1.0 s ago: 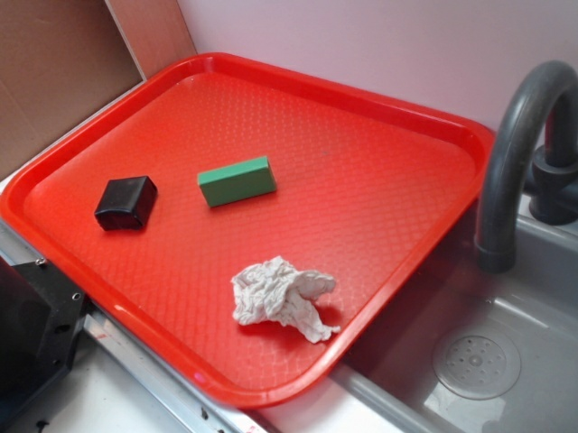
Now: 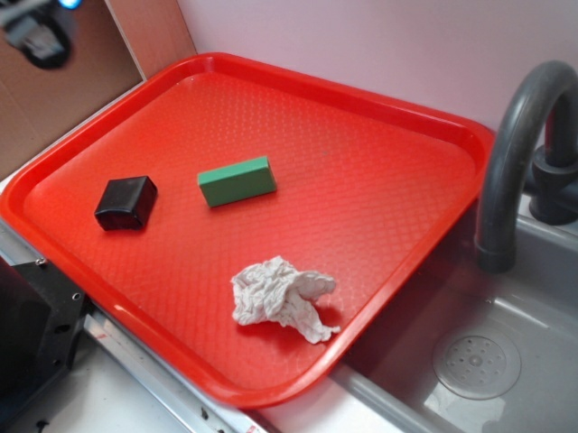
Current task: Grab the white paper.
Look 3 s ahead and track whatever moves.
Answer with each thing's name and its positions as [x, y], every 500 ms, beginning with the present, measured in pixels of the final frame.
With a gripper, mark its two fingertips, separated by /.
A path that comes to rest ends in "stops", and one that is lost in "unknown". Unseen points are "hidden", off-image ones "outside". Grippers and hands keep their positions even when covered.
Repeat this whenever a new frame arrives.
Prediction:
crumpled white paper: [281, 296] [281, 296] [281, 296] [280, 298] [276, 306] [263, 302] [244, 291]
robot's right gripper: [91, 1]/[80, 43] [224, 80]/[178, 146] [293, 167]/[237, 235] [318, 248]/[261, 315] [323, 308]/[269, 375] [318, 325]/[289, 366] [276, 212]/[263, 238]

